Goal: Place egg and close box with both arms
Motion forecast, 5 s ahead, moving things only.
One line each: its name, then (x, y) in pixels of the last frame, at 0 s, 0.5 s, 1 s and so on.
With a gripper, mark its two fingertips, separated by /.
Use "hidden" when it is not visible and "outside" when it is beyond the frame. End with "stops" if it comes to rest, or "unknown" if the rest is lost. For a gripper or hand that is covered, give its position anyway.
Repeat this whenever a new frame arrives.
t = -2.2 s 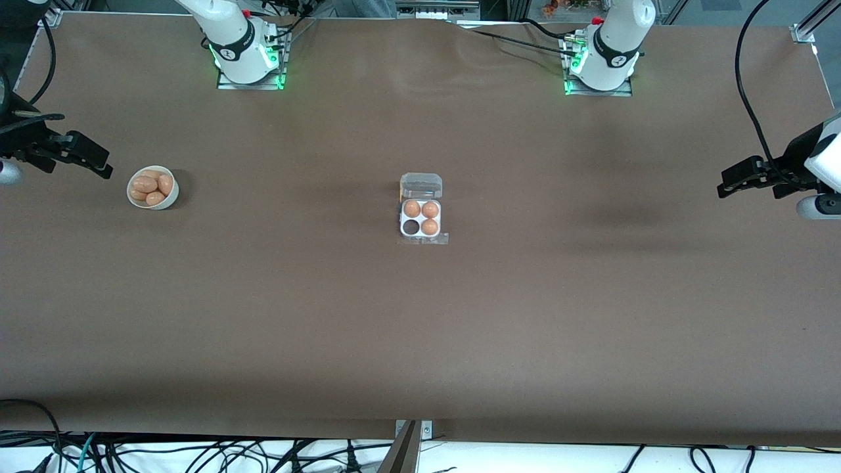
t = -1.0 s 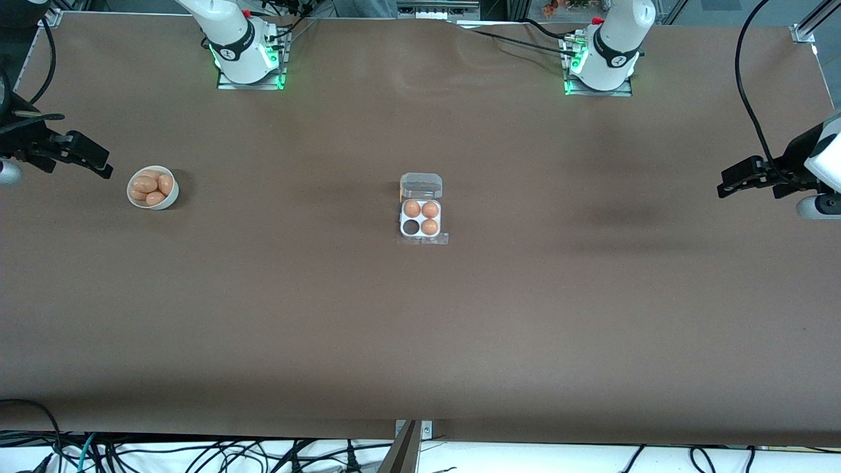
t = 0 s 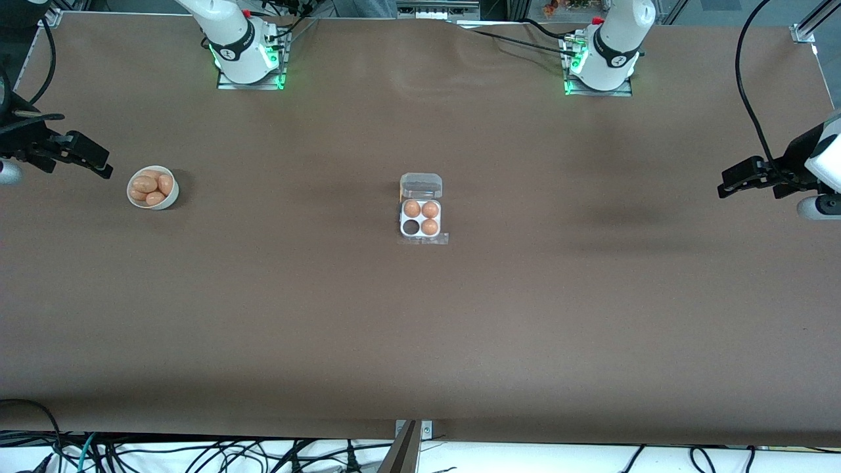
robot's right gripper: (55, 168)/(107, 174) (55, 168)/(107, 174) (70, 176)/(121, 180) (70, 190)/(112, 198) (91, 196)/(128, 201) (108, 185)/(142, 190) (116, 184)/(149, 188) (123, 183)/(155, 187) (133, 182)/(155, 185) stops

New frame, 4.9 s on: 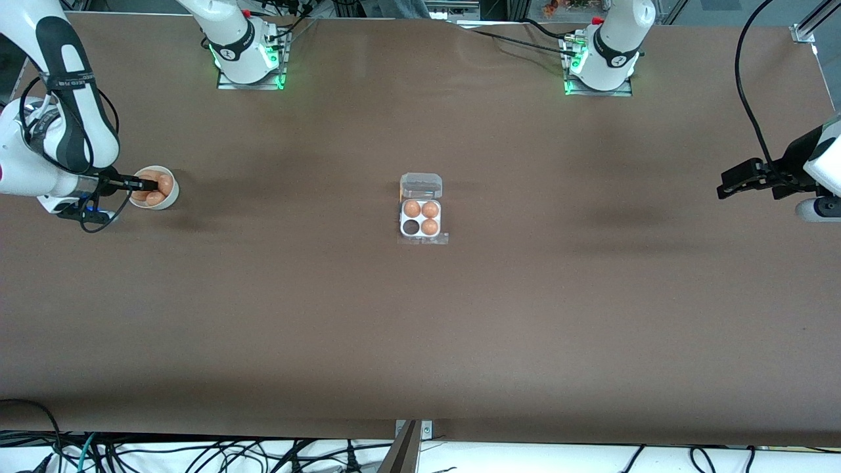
brown egg: (146, 185) (143, 192) (210, 212) (307, 224) (387, 229) (413, 224) (421, 219) (417, 223) (414, 226) stops
robot's left gripper: (721, 194)/(772, 193) (721, 194)/(772, 193) (721, 194)/(772, 193) (722, 194)/(773, 193) (722, 194)/(773, 193) (722, 194)/(773, 193) (722, 194)/(773, 193) (722, 194)/(773, 193) (722, 194)/(773, 193) (721, 194)/(772, 193) (620, 182)/(669, 182)
robot's right gripper: (138, 183)/(154, 185) (133, 193)/(150, 195) (197, 214)/(216, 218) (288, 224)/(307, 230) (367, 230)/(385, 236) (397, 223)/(414, 229) (408, 213)/(425, 219) (402, 217)/(419, 223) (397, 216)/(423, 225) (382, 229)/(414, 242) (330, 247)/(364, 262)

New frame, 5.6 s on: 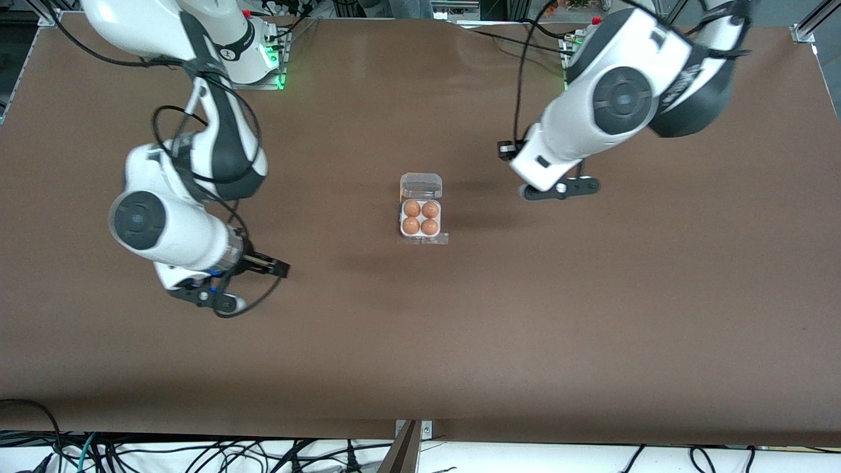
robot's left gripper: (510, 156)/(528, 154) (467, 140)/(469, 140) (443, 144)/(444, 144) (431, 148)/(433, 148) (422, 163)/(424, 163) (428, 184)/(430, 184) (437, 207)/(441, 207) (513, 251)/(546, 240) (626, 256)/(675, 241) (740, 224)/(799, 220) (736, 185)/(792, 183)
robot's right gripper: (239, 260)/(278, 271) (108, 221)/(157, 228) (47, 161)/(98, 172) (43, 156)/(95, 167) (56, 159)/(109, 168) stops

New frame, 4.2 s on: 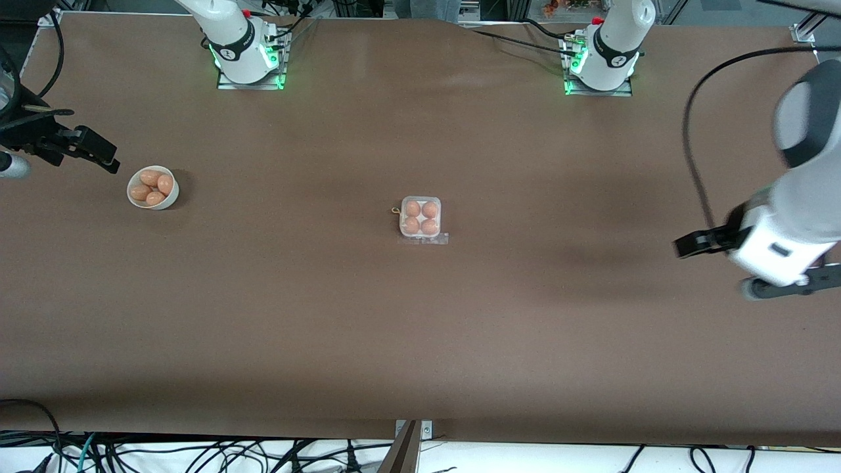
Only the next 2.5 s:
robot's left gripper: (680, 252)/(734, 242) (755, 202)/(813, 197) (715, 185)/(769, 185) (712, 181)/(766, 181) stops

